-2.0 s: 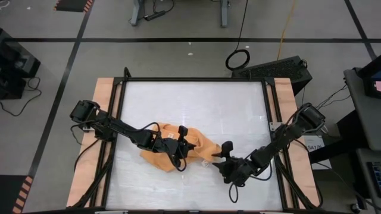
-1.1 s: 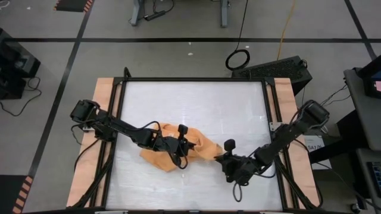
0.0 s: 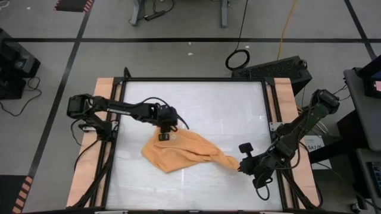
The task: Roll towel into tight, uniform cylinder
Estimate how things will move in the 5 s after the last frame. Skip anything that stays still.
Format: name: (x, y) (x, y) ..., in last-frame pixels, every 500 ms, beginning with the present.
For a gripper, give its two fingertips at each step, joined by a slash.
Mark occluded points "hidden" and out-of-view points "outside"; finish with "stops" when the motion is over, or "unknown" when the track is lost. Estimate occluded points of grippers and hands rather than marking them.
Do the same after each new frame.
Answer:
orange towel: (183, 149) (183, 149) (183, 149) (182, 149) (179, 146) (186, 139) (187, 143) (186, 146) stops
robot's left gripper: (171, 124)/(170, 129) (168, 128)/(166, 133) (170, 129)/(168, 134) (167, 131)/(165, 135) (168, 123)/(168, 124) (164, 109)/(164, 109) (167, 135)/(167, 135) (169, 135)/(169, 137) (165, 120)/(166, 126) (168, 121)/(169, 126) (168, 123)/(168, 130)
robot's right gripper: (239, 170)/(239, 170) (239, 170)/(238, 170) (238, 170)/(238, 170) (238, 170)/(238, 170) (235, 159)/(235, 159) (239, 127)/(239, 127) (238, 146)/(238, 146) (235, 141)/(235, 141) (236, 142)/(236, 142) stops

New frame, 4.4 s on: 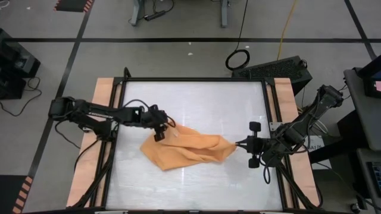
orange towel: (185, 146) (184, 146) (184, 146) (183, 146) (182, 147) (181, 147) (181, 147) (181, 147) (181, 147) (182, 136) (199, 100)
robot's left gripper: (167, 121)/(168, 127) (169, 123)/(169, 130) (170, 126)/(170, 126) (172, 120)/(172, 121) (181, 132)/(181, 132) (179, 126)/(179, 127) (167, 120)/(170, 129) (170, 125)/(172, 132) (176, 128)/(176, 129) (181, 104)/(181, 104) (154, 64)/(155, 65)
robot's right gripper: (236, 143)/(236, 143) (235, 145)/(235, 145) (235, 145)/(235, 145) (232, 142)/(232, 142) (226, 141)/(226, 141) (218, 145)/(218, 145) (218, 145)/(218, 145) (217, 145)/(217, 145) (216, 144)/(216, 144) (214, 127)/(214, 127) (259, 67)/(259, 67)

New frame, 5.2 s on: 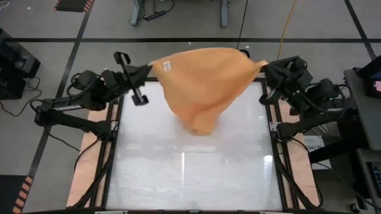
orange towel: (205, 85) (197, 98) (188, 112) (188, 105) (185, 108) (182, 115) (182, 124) (186, 117) (186, 116) (185, 119) (184, 122)
robot's left gripper: (152, 65)/(152, 65) (126, 70)/(126, 70) (147, 45)/(147, 46) (155, 47)/(155, 47) (161, 57)/(161, 58) (132, 85)/(132, 85) (121, 88)/(121, 88) (142, 37)/(142, 37) (164, 55)/(164, 55) (163, 65)/(163, 65) (166, 70)/(166, 71)
robot's right gripper: (259, 65)/(259, 65) (237, 77)/(237, 77) (232, 43)/(232, 43) (229, 54)/(229, 54) (217, 62)/(217, 62) (229, 78)/(229, 78) (237, 86)/(237, 86) (239, 53)/(239, 53) (215, 63)/(215, 63) (207, 68)/(207, 68) (201, 79)/(201, 79)

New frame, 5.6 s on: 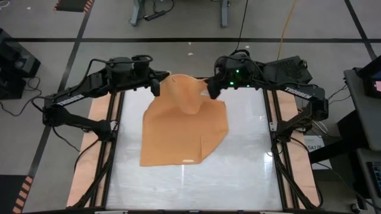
robot's left gripper: (169, 73)/(169, 73) (178, 74)/(178, 74) (187, 90)/(187, 90) (181, 79)/(181, 79) (185, 78)/(185, 78) (186, 78)/(186, 78) (185, 78)/(185, 78) (186, 80)/(187, 80) (190, 88)/(190, 88) (181, 81)/(181, 81) (181, 80)/(182, 80)
robot's right gripper: (206, 80)/(206, 80) (207, 70)/(207, 70) (208, 82)/(208, 82) (202, 84)/(202, 84) (204, 84)/(204, 84) (208, 81)/(208, 81) (204, 86)/(204, 86) (195, 86)/(195, 86) (188, 87)/(188, 87) (187, 84)/(187, 84) (186, 83)/(186, 83)

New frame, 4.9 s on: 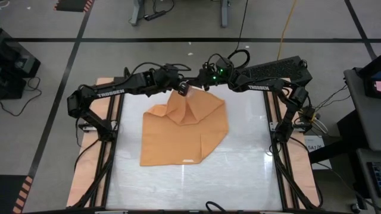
robot's left gripper: (180, 79)/(181, 79) (181, 79)/(183, 81) (159, 93)/(160, 94) (170, 94)/(175, 98) (178, 96)/(180, 97) (182, 89)/(183, 89) (187, 105)/(187, 105) (187, 103)/(187, 104) (189, 110)/(189, 110) (192, 115)/(193, 118) (187, 108)/(190, 112)
robot's right gripper: (186, 83)/(186, 83) (185, 82)/(185, 82) (187, 83)/(187, 83) (190, 85)/(190, 85) (191, 87)/(191, 87) (194, 89)/(194, 89) (193, 91)/(193, 91) (198, 88)/(198, 88) (193, 96)/(194, 96) stops

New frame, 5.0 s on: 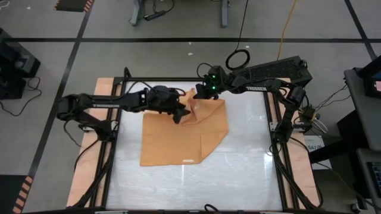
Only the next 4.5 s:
robot's left gripper: (187, 108)/(190, 112) (186, 108)/(190, 113) (181, 102)/(181, 109) (182, 106)/(181, 113) (181, 107)/(180, 112) (180, 111)/(179, 113) (179, 105)/(179, 105) (183, 100)/(183, 100) (180, 92)/(180, 92) (180, 92)/(180, 92)
robot's right gripper: (193, 98)/(194, 98) (194, 98)/(194, 98) (198, 105)/(199, 105) (199, 106)/(199, 107) (198, 108)/(199, 108) (198, 110)/(199, 110) (199, 109)/(199, 109) (193, 103)/(193, 103) (193, 99)/(193, 100) (191, 98)/(193, 99)

